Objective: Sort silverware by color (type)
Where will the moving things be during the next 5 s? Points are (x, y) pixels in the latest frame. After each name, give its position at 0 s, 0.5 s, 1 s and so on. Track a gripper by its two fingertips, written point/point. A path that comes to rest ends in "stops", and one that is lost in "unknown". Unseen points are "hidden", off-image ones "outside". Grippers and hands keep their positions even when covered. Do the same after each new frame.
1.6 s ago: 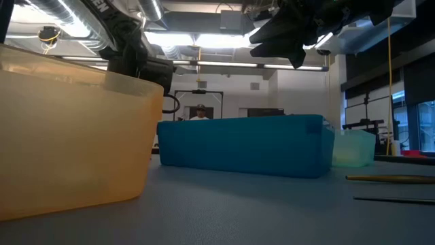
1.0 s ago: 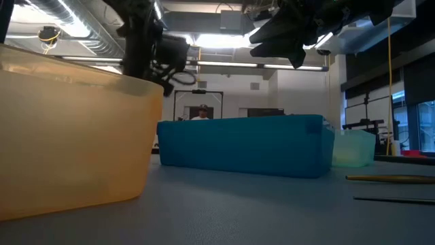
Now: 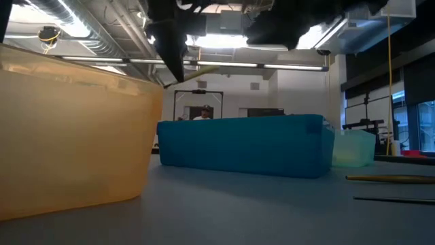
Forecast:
cream plastic utensil: (192, 76) (204, 68) (216, 60) (253, 47) (282, 47) (287, 87) (286, 108) (285, 111) (284, 114) hidden hidden
robot's left gripper: (181, 82)/(181, 82) (195, 71)/(195, 70) (215, 59)/(215, 58) (255, 46)/(255, 45) (281, 46)/(281, 47) (290, 90)/(291, 91) (289, 106)/(289, 107) (286, 112)/(286, 113) (284, 115)/(284, 116) stops
robot's right gripper: (246, 38)/(248, 45) (246, 2)/(246, 9) (252, 8)/(252, 15) outside outside outside outside stops

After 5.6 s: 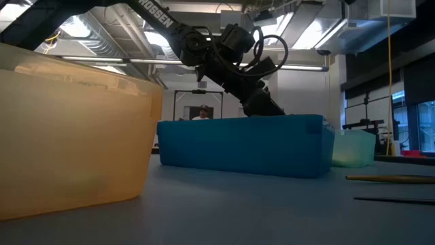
robot's right gripper: outside outside/(328, 6) outside/(352, 2) outside/(394, 6) outside/(419, 43) outside outside/(430, 147) outside/(422, 155) outside/(419, 160) outside/(425, 181) outside

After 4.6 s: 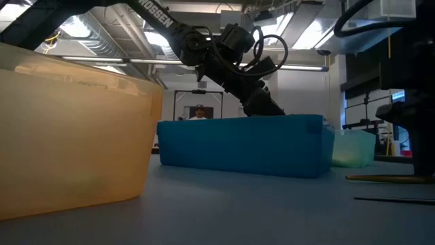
gold knife: (420, 180) (420, 180) (416, 179) (416, 179) (419, 161) (418, 131) (403, 104) (367, 87) (324, 71) (265, 63) (239, 83)
robot's left gripper: (283, 114)/(284, 116) (284, 114)/(284, 116) (284, 114)/(284, 116) (284, 114)/(284, 116) (284, 114)/(285, 116) (285, 92)/(287, 94) (275, 54)/(277, 55) (256, 17)/(257, 16) (225, 4)/(225, 2) outside (155, 2)/outside
robot's right gripper: outside/(427, 181) outside outside outside outside outside (433, 97)/(433, 97) (391, 79)/(391, 79) (333, 75)/(333, 75) (267, 63)/(267, 63) (240, 88)/(240, 88)

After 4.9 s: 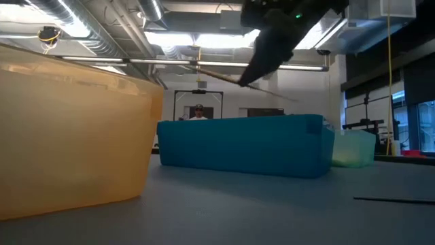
robot's left gripper: outside (151, 29)/(148, 23) (156, 47)/(153, 42) stops
robot's right gripper: (244, 85)/(244, 85) (232, 103)/(232, 103) (240, 136)/(240, 136) (244, 160)/(244, 160) (245, 160)/(245, 160) (245, 161)/(245, 159) (244, 156)/(244, 154) (250, 112)/(249, 113) (272, 62)/(269, 68) (303, 47)/(295, 55) (383, 18)/(366, 35)

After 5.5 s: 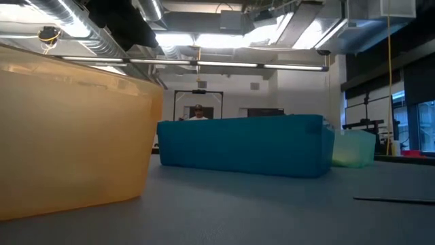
silver knife: (425, 201) (425, 201) (425, 201) (425, 201) (425, 201) (426, 201) (428, 201) (409, 168) (362, 85) hidden hidden
robot's left gripper: (156, 45)/(153, 39) (156, 45)/(153, 39) (156, 45)/(153, 39) (156, 45)/(153, 39) (156, 45)/(153, 39) (156, 45)/(153, 39) (156, 45)/(153, 39) (157, 43)/(154, 37) (154, 33)/(150, 25) (151, 16)/(146, 7) outside
robot's right gripper: outside outside outside outside outside outside outside outside (422, 97)/(421, 98) outside/(290, 0) outside

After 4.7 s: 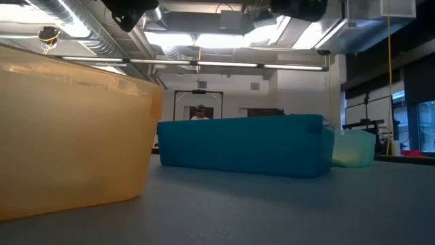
silver knife: hidden hidden hidden hidden hidden hidden (87, 81) (91, 86) (94, 92) (95, 92) (95, 111)
robot's left gripper: (155, 6)/outside outside outside outside outside outside outside outside stops
robot's right gripper: outside outside outside outside outside (100, 19)/(101, 21) (88, 69)/(89, 70) (90, 73)/(91, 74) (99, 86)/(100, 87) stops

